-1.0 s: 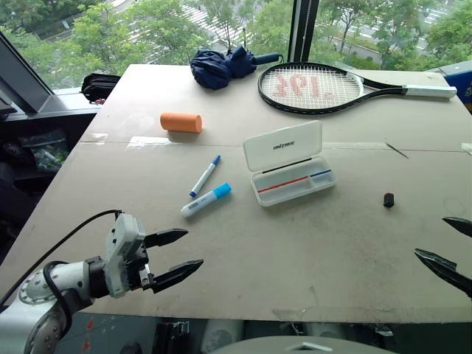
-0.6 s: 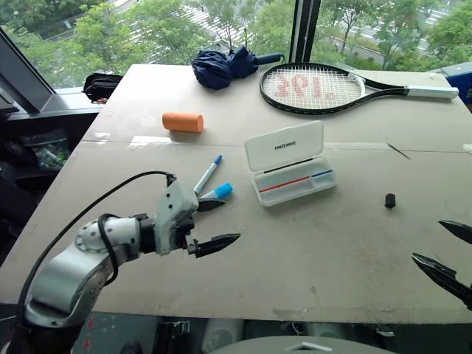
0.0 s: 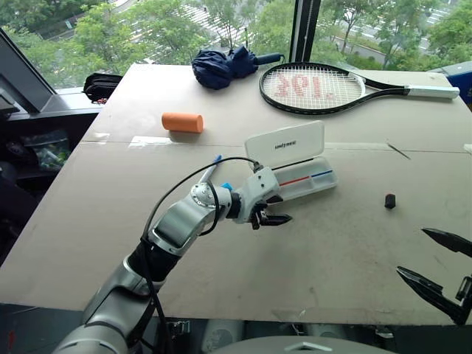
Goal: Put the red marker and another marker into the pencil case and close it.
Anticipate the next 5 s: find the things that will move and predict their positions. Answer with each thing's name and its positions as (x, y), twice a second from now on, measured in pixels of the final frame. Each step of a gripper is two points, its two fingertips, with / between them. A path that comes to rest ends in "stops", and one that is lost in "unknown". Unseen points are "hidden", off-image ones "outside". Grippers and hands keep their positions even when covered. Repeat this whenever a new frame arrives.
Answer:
translucent white pencil case: (289, 164) (289, 164) (291, 162) (291, 178) (293, 181) (295, 186) (295, 186) (295, 186) (293, 186) (296, 186) (292, 185)
thin white marker with dark blue cap: (206, 176) (206, 176) (206, 176) (206, 176) (206, 176) (206, 176) (206, 176) (206, 176) (208, 184) (241, 195) (267, 195)
left gripper: (283, 199)/(293, 218) (282, 189)/(293, 206) (279, 198)/(282, 202) (265, 208)/(268, 212) (266, 208)/(268, 213) (271, 213)/(272, 223) (206, 173)/(220, 184) (206, 173)/(215, 180) (206, 181)/(212, 188) (226, 184)/(232, 196) (235, 177)/(241, 194)
right gripper: (421, 229)/(396, 268) (423, 236)/(395, 275) (413, 228)/(383, 267) (407, 226)/(376, 263) (402, 227)/(372, 265) (397, 221)/(369, 259) (383, 215)/(359, 254) (383, 219)/(358, 257) (387, 223)/(361, 260) (386, 221)/(364, 261) (382, 217)/(364, 261)

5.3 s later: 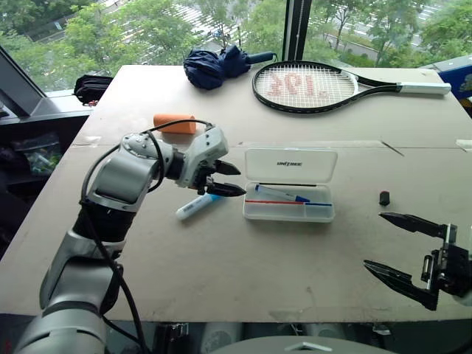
light blue highlighter: (201, 203) (216, 203) (257, 209) (280, 212) (279, 208) (278, 206) stops
small black and red eraser: (384, 198) (392, 202) (389, 200) (388, 200) (389, 201) (384, 199) (379, 197) (373, 195) (345, 202) (333, 207) (322, 212)
left gripper: (240, 173)/(246, 192) (206, 201)/(213, 214) (244, 205)/(246, 217) (266, 203)/(267, 217) (267, 196)/(267, 220) (266, 195)/(268, 223) (263, 195)/(269, 226) (260, 195)/(270, 229) (247, 201)/(255, 235) (238, 205)/(248, 238) (229, 209)/(241, 240)
right gripper: (379, 214)/(364, 262) (364, 218)/(351, 265) (396, 230)/(377, 273) (419, 239)/(395, 281) (419, 236)/(394, 279) (405, 223)/(386, 255) (388, 207)/(376, 226) (370, 191)/(367, 197) (346, 179)/(343, 186) (339, 161)/(336, 166) (331, 143)/(329, 147)

